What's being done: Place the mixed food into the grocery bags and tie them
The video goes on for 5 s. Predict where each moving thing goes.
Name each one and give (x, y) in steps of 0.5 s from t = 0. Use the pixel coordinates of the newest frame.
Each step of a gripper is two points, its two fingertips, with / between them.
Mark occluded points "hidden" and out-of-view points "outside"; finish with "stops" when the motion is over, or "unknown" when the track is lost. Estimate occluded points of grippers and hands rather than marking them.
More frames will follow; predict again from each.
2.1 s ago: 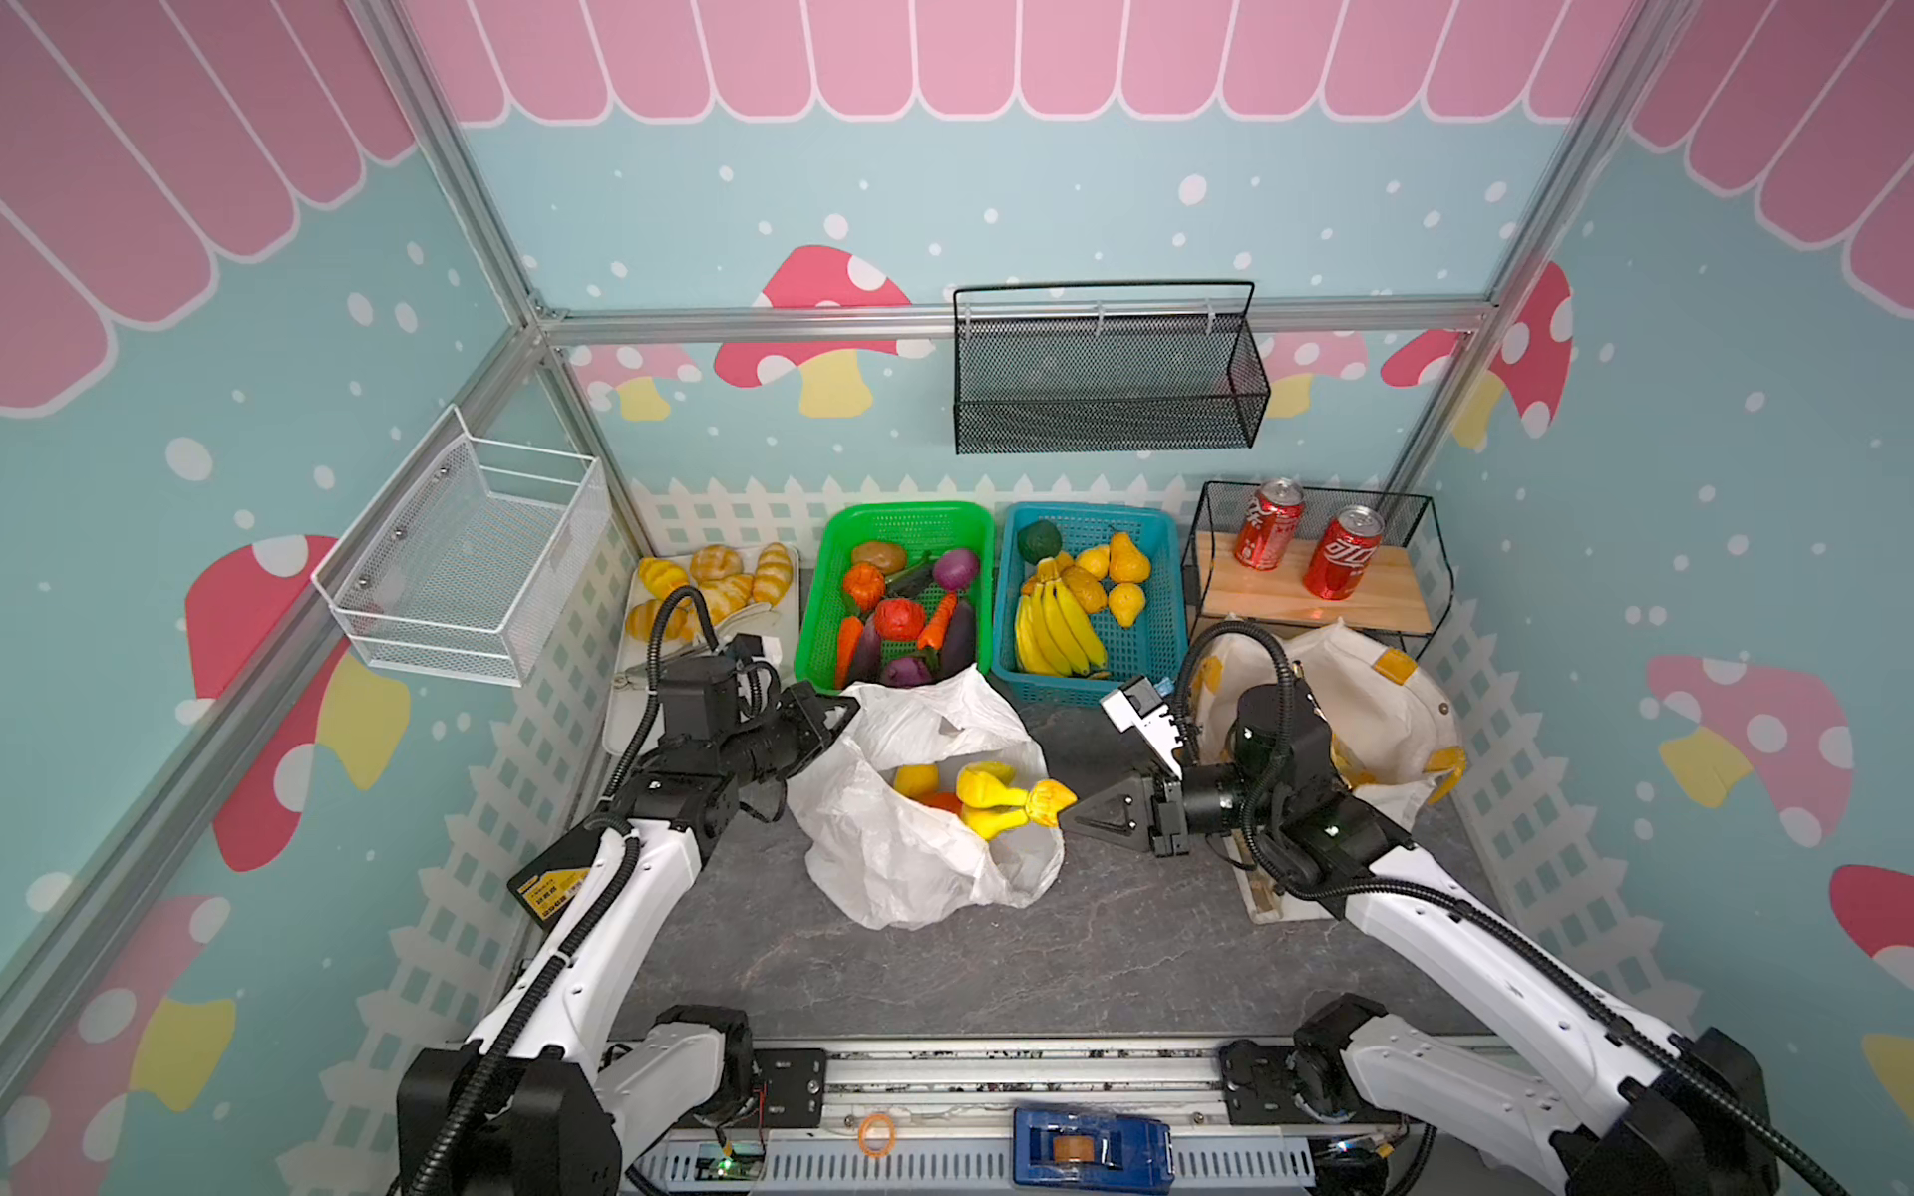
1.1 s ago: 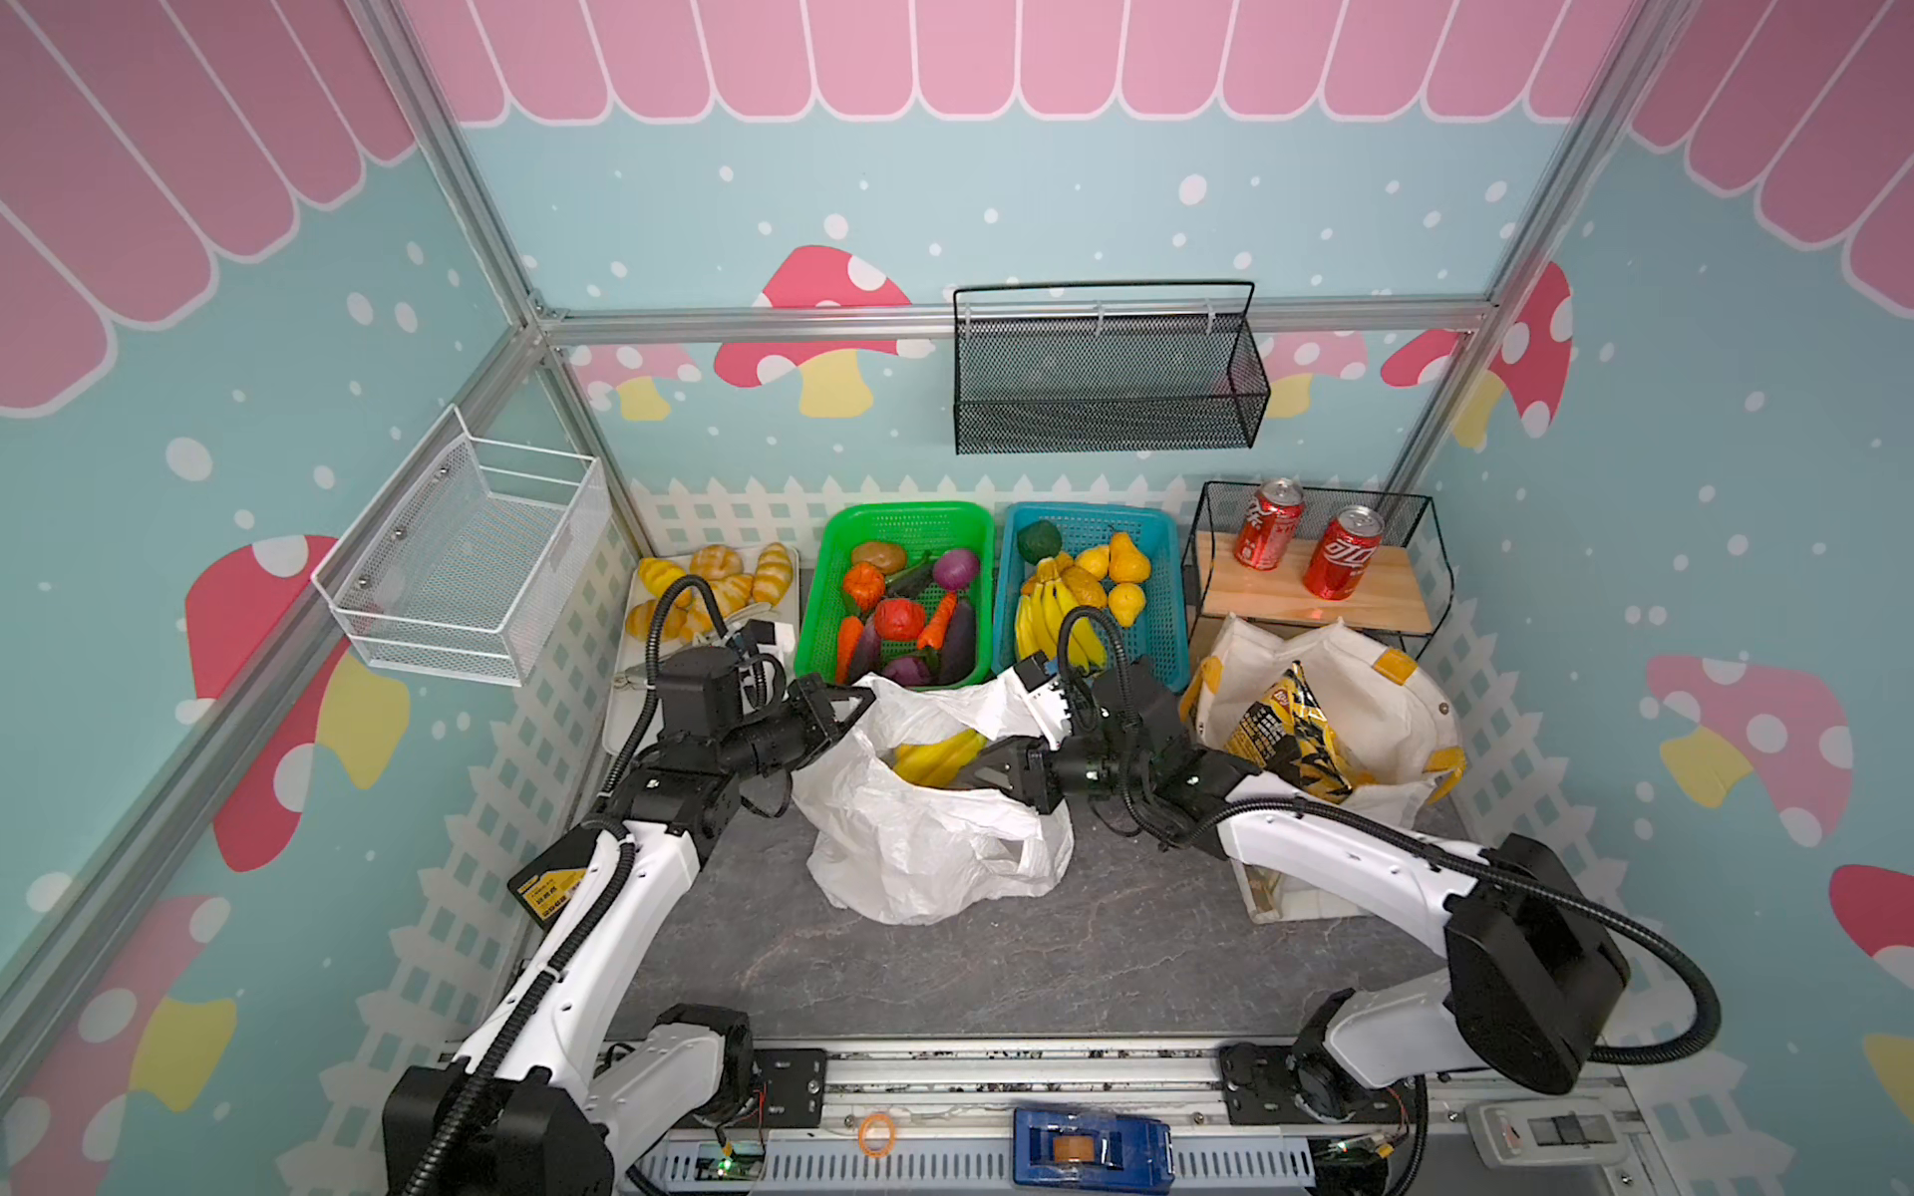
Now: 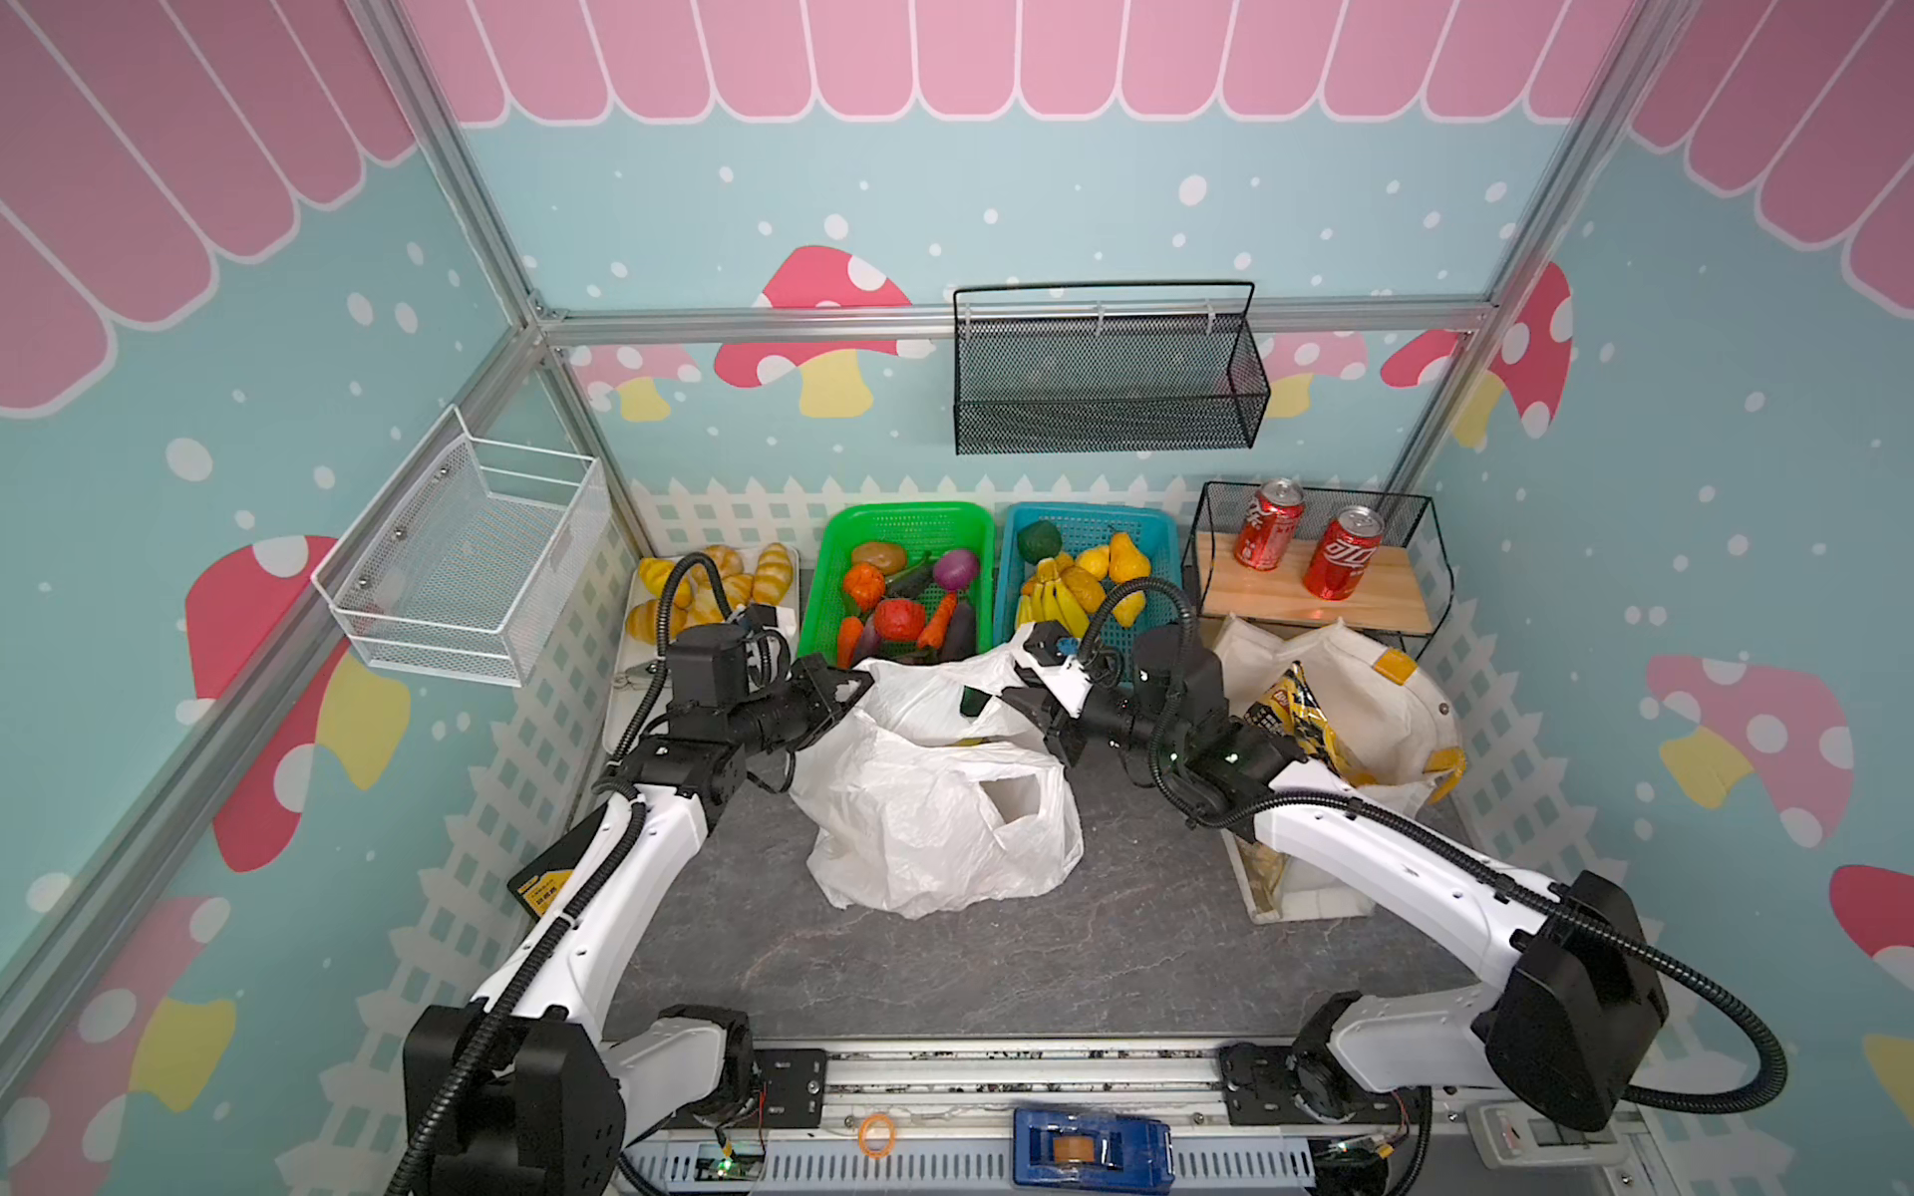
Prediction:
white plastic grocery bag: (936, 789) (939, 789) (939, 783) (939, 777) (951, 768) (996, 753) (993, 768) (987, 768) (998, 755) (1009, 741) (1019, 730)
robot's left gripper: (870, 680)/(870, 679) (841, 669)/(892, 664) (999, 773)/(1037, 841) (1039, 761)/(1050, 789) (1019, 727)/(1019, 727) (843, 589)/(843, 589) (863, 608)/(877, 606) (789, 621)/(842, 622) (836, 590)/(915, 609) (909, 606)/(911, 607) (903, 573)/(903, 573)
robot's right gripper: (996, 688)/(1003, 676) (1022, 668)/(1022, 667) (1017, 671)/(1017, 670) (1017, 672)/(1017, 671) (1037, 664)/(1038, 663) (1137, 637)/(1138, 635) (1164, 650)/(1165, 649) (1150, 643)/(1151, 642) (1144, 640)/(1146, 639) (1165, 621)/(1167, 621) (1198, 609)/(1200, 608)

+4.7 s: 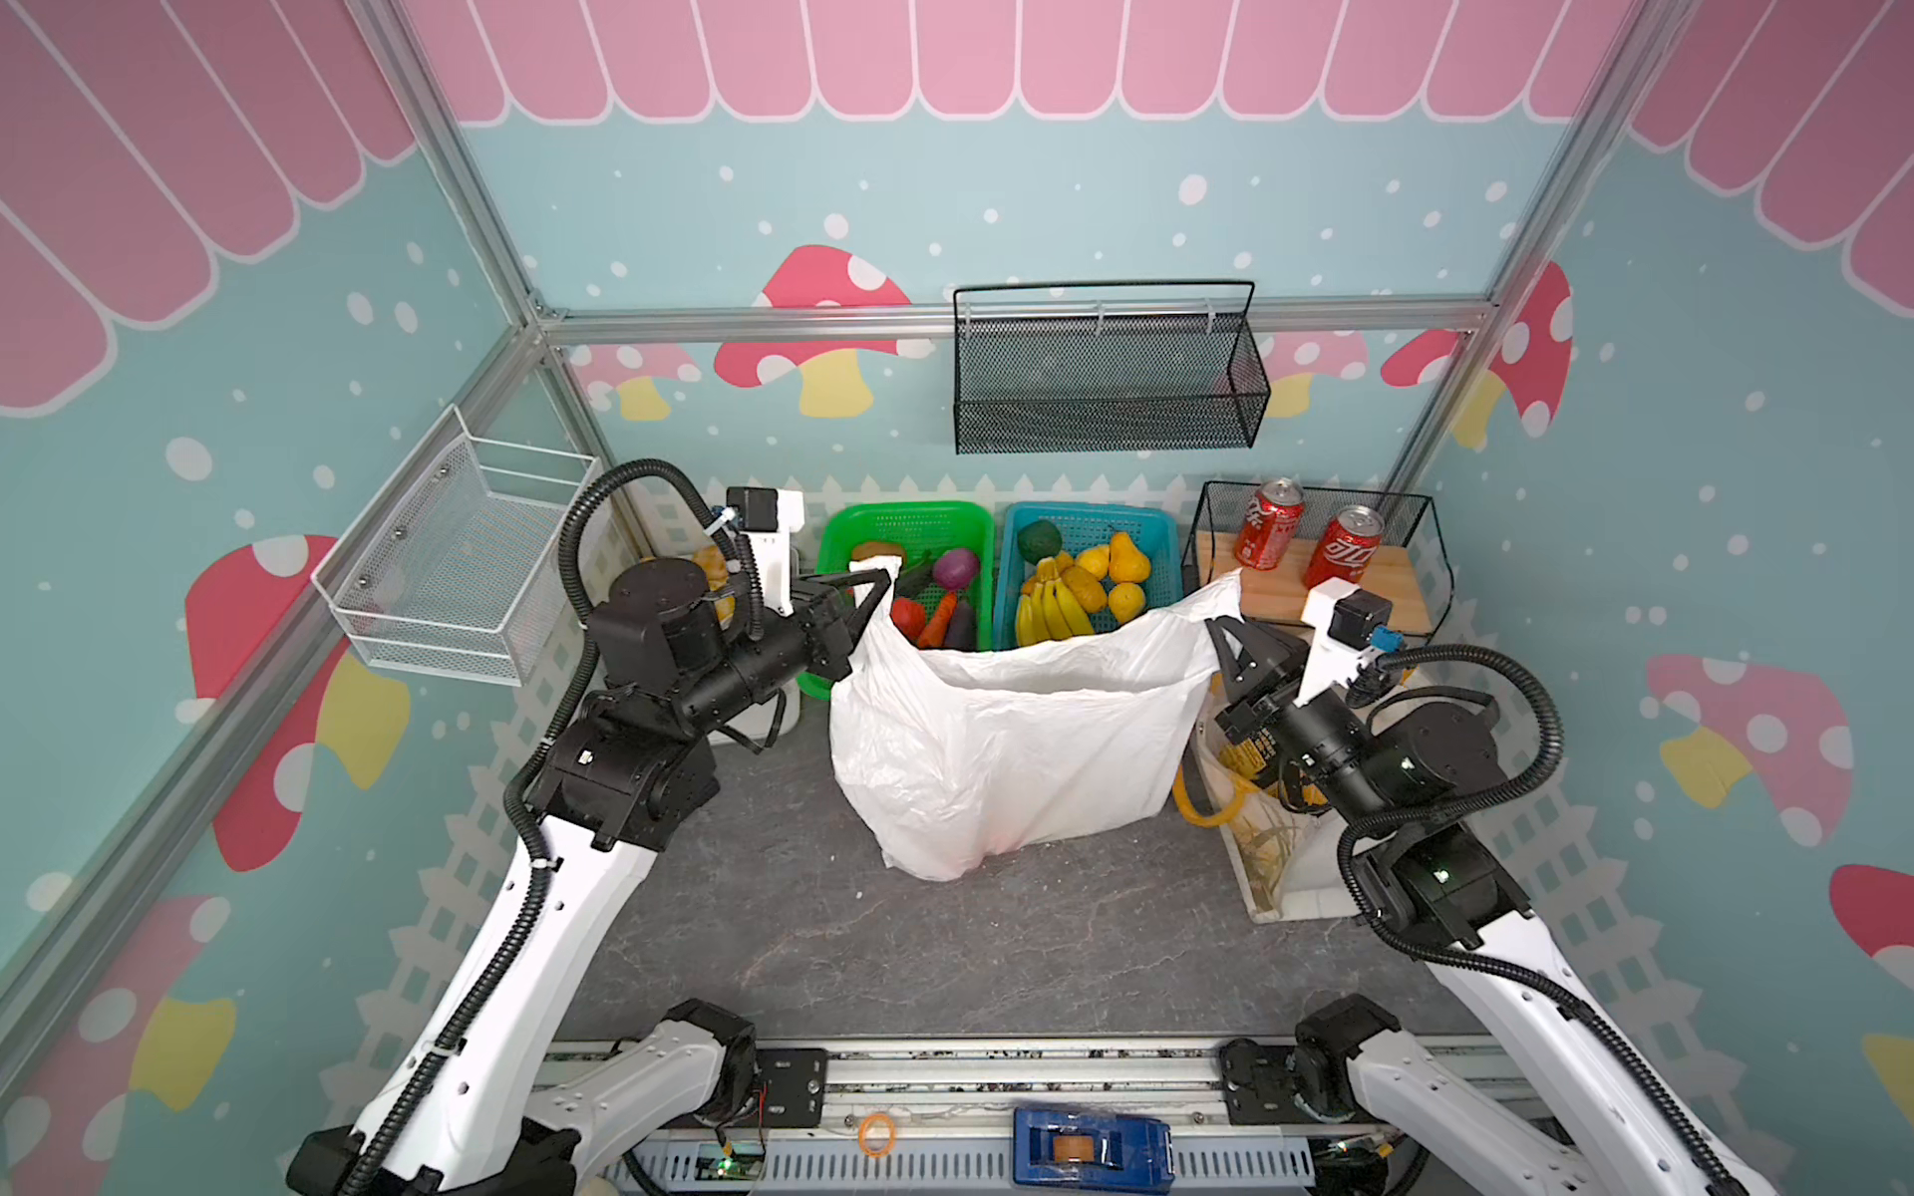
robot's left gripper: (887, 578)/(888, 578) (905, 577)/(905, 577) (904, 581)/(905, 581) (900, 583)/(901, 583) (908, 586)/(908, 586) (910, 595)/(910, 595) (953, 618)/(953, 618) (945, 609)/(945, 609) (941, 607)/(941, 607) (927, 611)/(928, 611) (924, 602)/(924, 602)
robot's right gripper: (1208, 610)/(1210, 609) (1170, 606)/(1198, 596) (1074, 564)/(1151, 506) (887, 712)/(924, 642) (855, 676)/(899, 636) (905, 667)/(912, 663) (981, 693)/(982, 691) (919, 760)/(953, 705) (883, 692)/(934, 663) (938, 703)/(947, 700) (908, 730)/(965, 692)

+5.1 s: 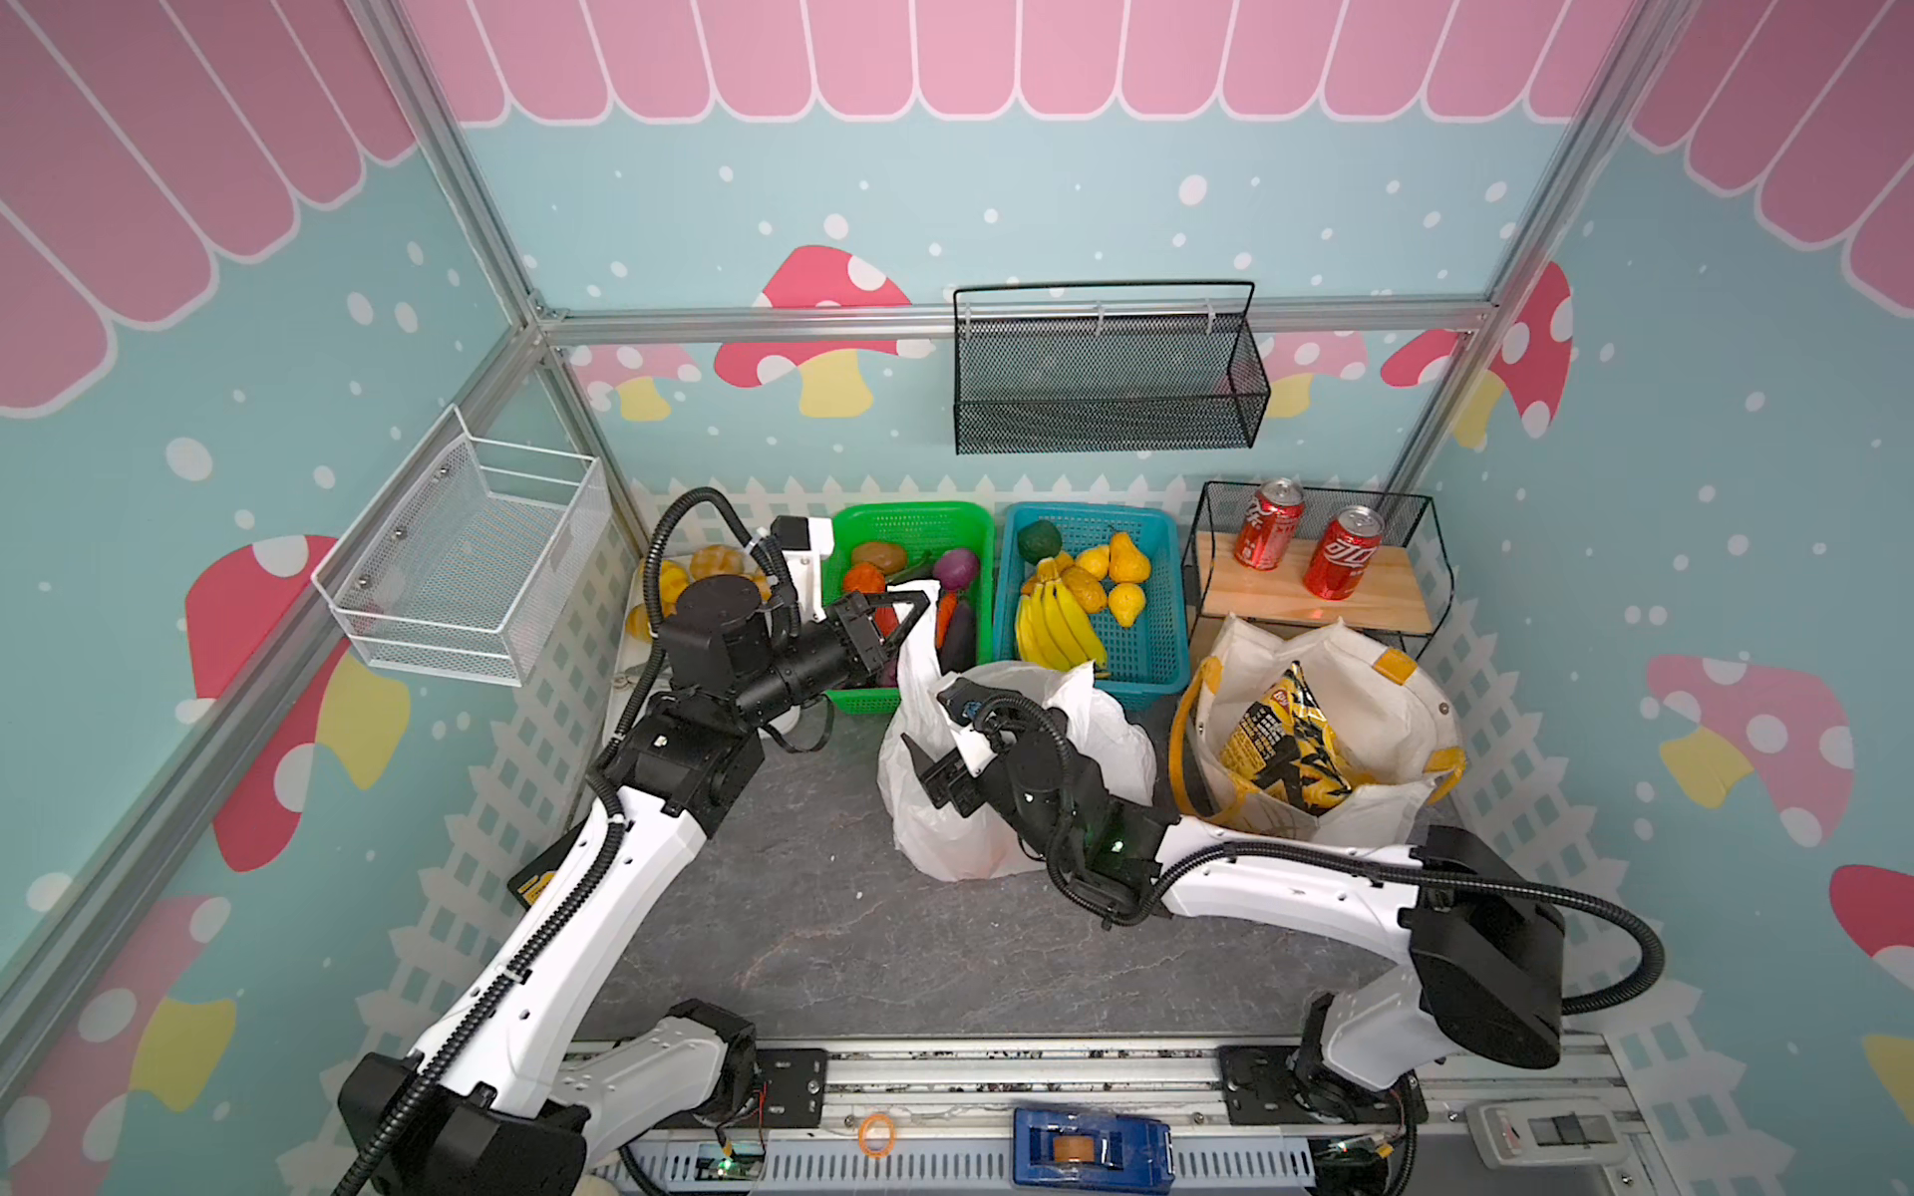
robot's left gripper: (924, 600)/(925, 600) (911, 590)/(911, 590) (911, 595)/(912, 595) (911, 595)/(911, 595) (895, 599)/(906, 594) (879, 627)/(921, 643) (1078, 619)/(1142, 681) (1055, 587)/(1110, 631) (1090, 589)/(1113, 607) (1109, 581)/(1109, 581) (1107, 580)/(1108, 580)
robot's right gripper: (905, 736)/(965, 689) (889, 696)/(940, 615) (1019, 733)/(1063, 635) (1069, 789)/(1091, 721) (1083, 696)/(1084, 694) (1098, 672)/(1099, 671) (1102, 671)/(1103, 670) (1105, 673)/(1106, 672) (1106, 671)/(1107, 670) (1122, 661)/(1139, 649) (1069, 686)/(1127, 629)

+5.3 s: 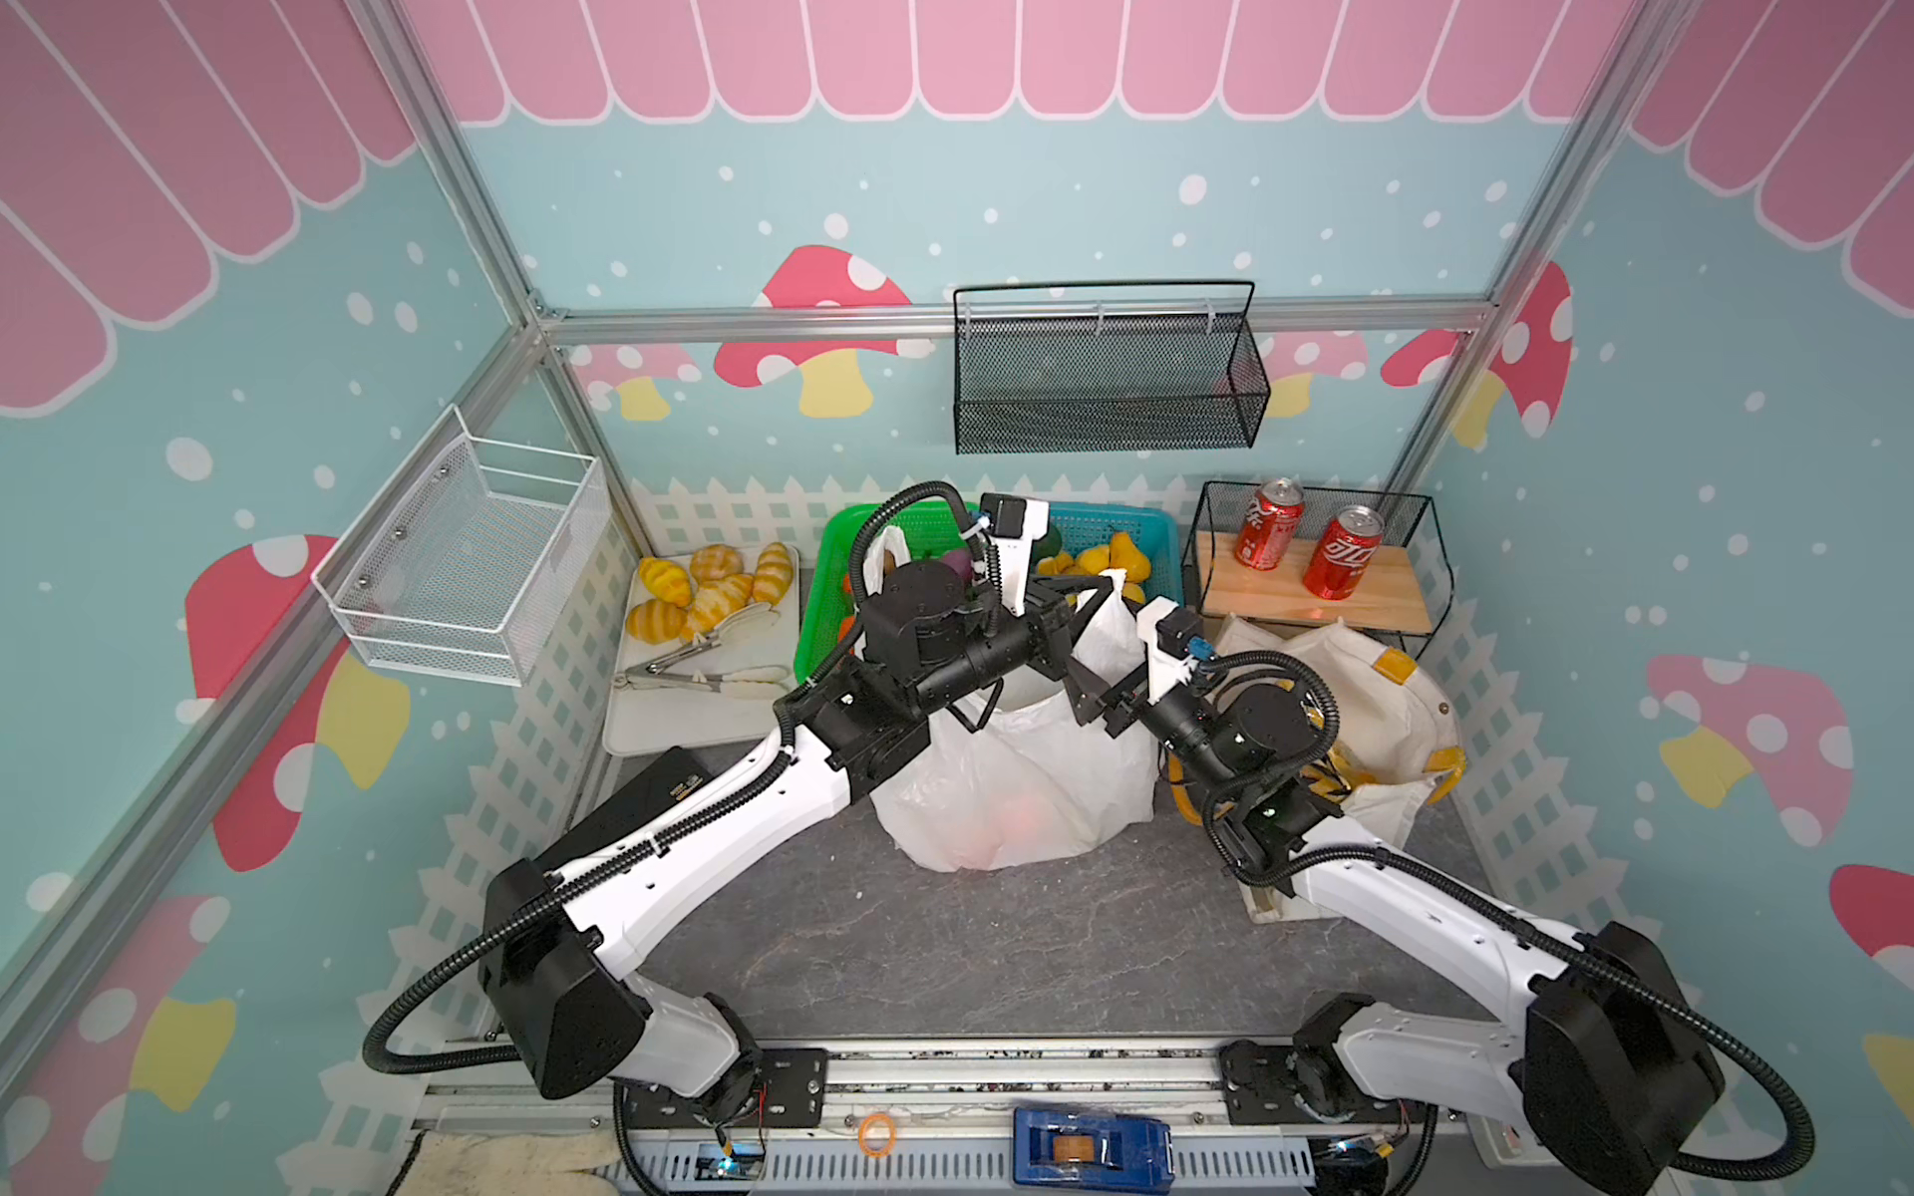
robot's left gripper: (1110, 584)/(1111, 584) (1123, 604)/(1124, 604) (1108, 618)/(1108, 618) (1106, 598)/(1107, 598) (1101, 601)/(1101, 601) (1071, 599)/(1072, 599) (1069, 592)/(1069, 592) (1067, 589)/(1068, 589) (1068, 586)/(1069, 586) (1057, 584)/(1073, 586) (882, 611)/(957, 620)
robot's right gripper: (1052, 646)/(1113, 601) (1093, 609)/(1130, 604) (1093, 655)/(1125, 649) (1054, 630)/(1112, 610) (1062, 621)/(1109, 624) (1062, 682)/(1109, 672) (1048, 690)/(1111, 640) (1084, 676)/(1112, 608) (1073, 658)/(1073, 629) (1070, 648)/(1070, 646) (1083, 637)/(1084, 636)

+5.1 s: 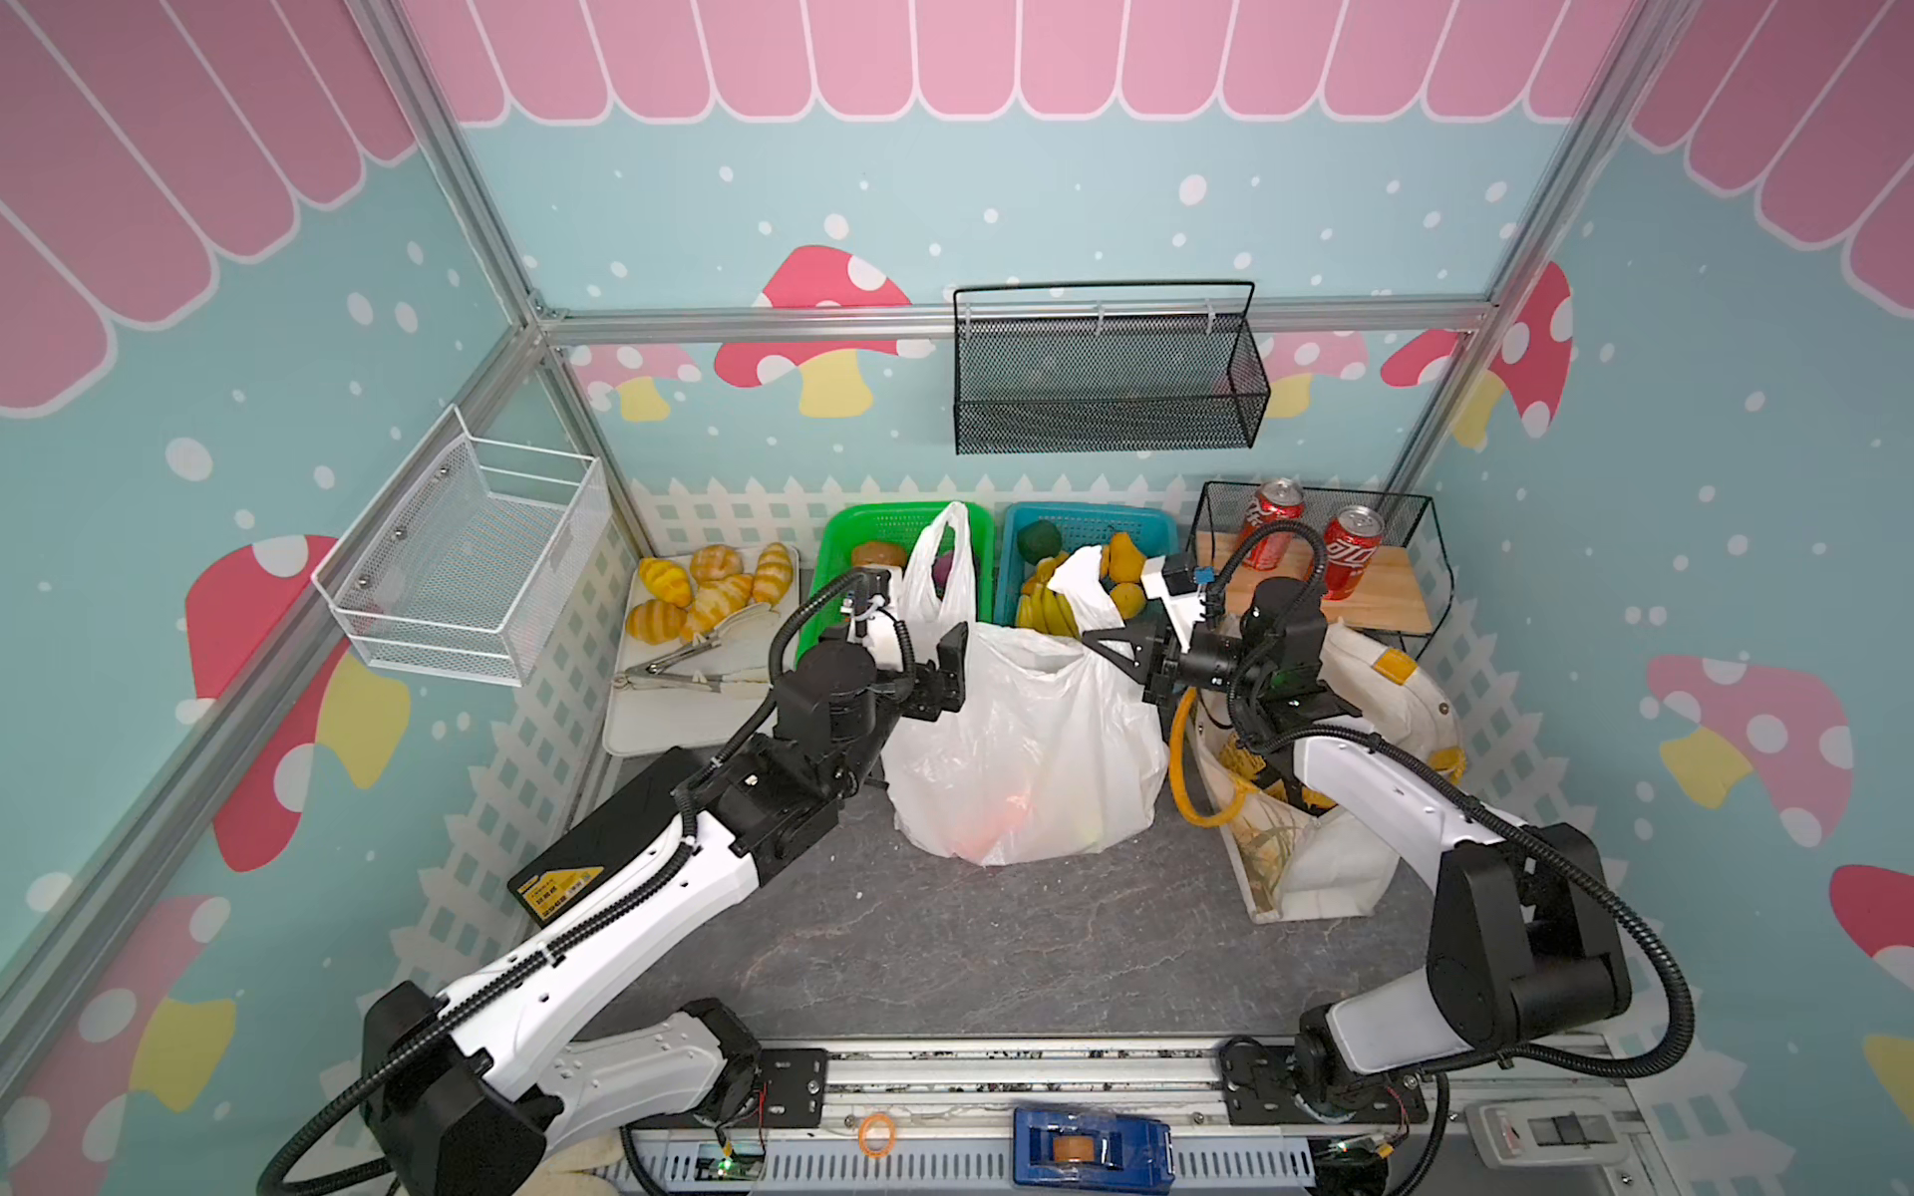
white plastic grocery bag: (1023, 727) (1026, 727) (1026, 727) (1035, 734) (1038, 738) (1038, 742) (1038, 742) (1038, 744) (1038, 753) stops
robot's left gripper: (887, 615)/(964, 627) (903, 592)/(985, 609) (933, 595)/(962, 603) (1002, 650)/(1003, 650) (1044, 651)/(1044, 652) (1046, 656)/(1046, 657) (1049, 660)/(1049, 660) (1049, 660)/(1049, 660) (1022, 614)/(1057, 662) (1062, 575)/(1084, 593) (1079, 679)/(1079, 679)

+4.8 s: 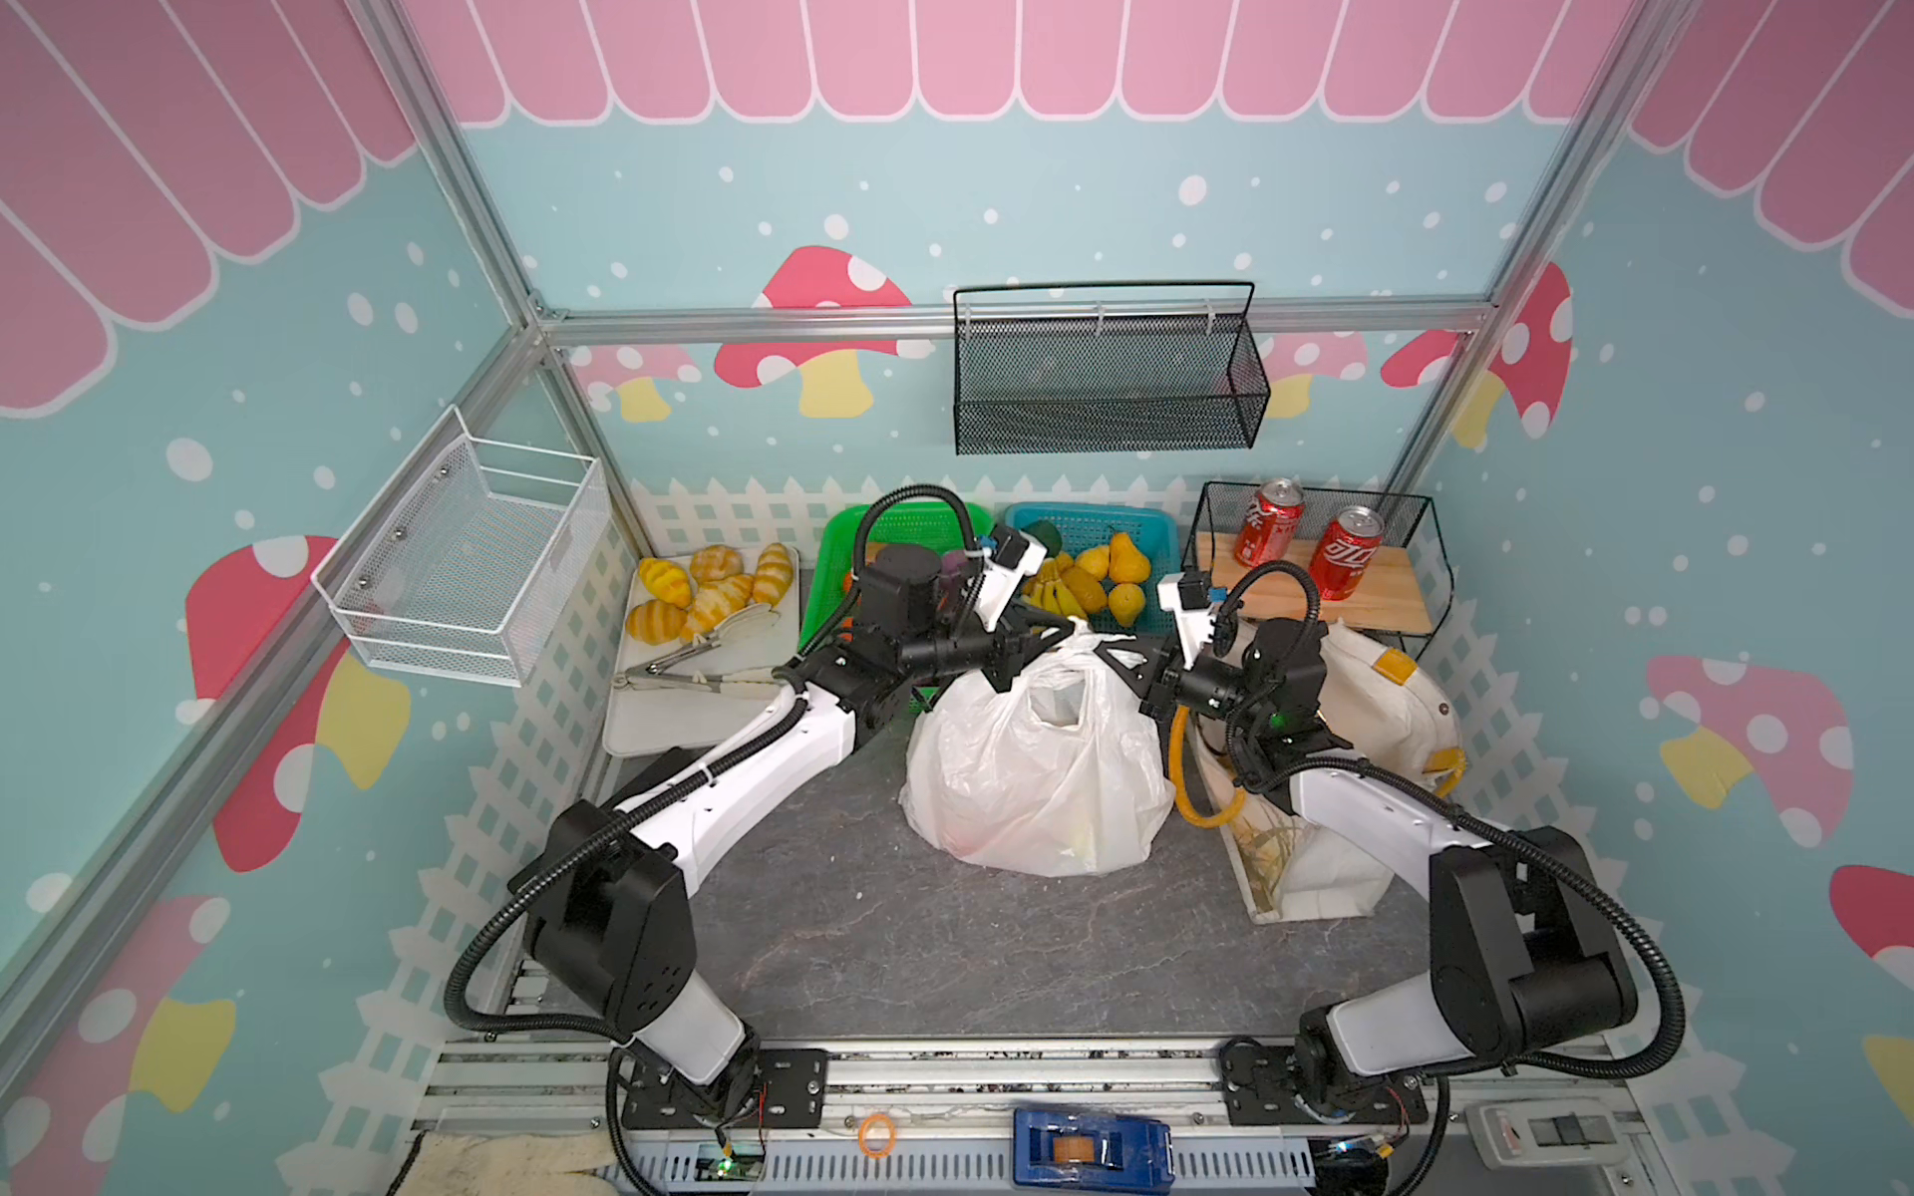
robot's left gripper: (1072, 628)/(1073, 628) (1062, 697)/(1062, 698) (1053, 704)/(1054, 705) (1059, 716)/(1059, 716) (1056, 716)/(1056, 716) (1047, 714)/(1049, 720) (1037, 695)/(1055, 738) (1029, 629)/(1053, 677) (1043, 661)/(1053, 685) (1047, 681)/(1047, 682) (1050, 687)/(1050, 688)
robot's right gripper: (1096, 642)/(1097, 641) (1081, 649)/(1084, 647) (1084, 643)/(1093, 634) (1072, 669)/(1100, 628) (1061, 680)/(1081, 631) (1057, 667)/(1057, 665) (1064, 657)/(1065, 655) (1067, 664)/(1068, 662) (1066, 666)/(1066, 664) (1069, 690)/(1088, 645) (1053, 695)/(1070, 653)

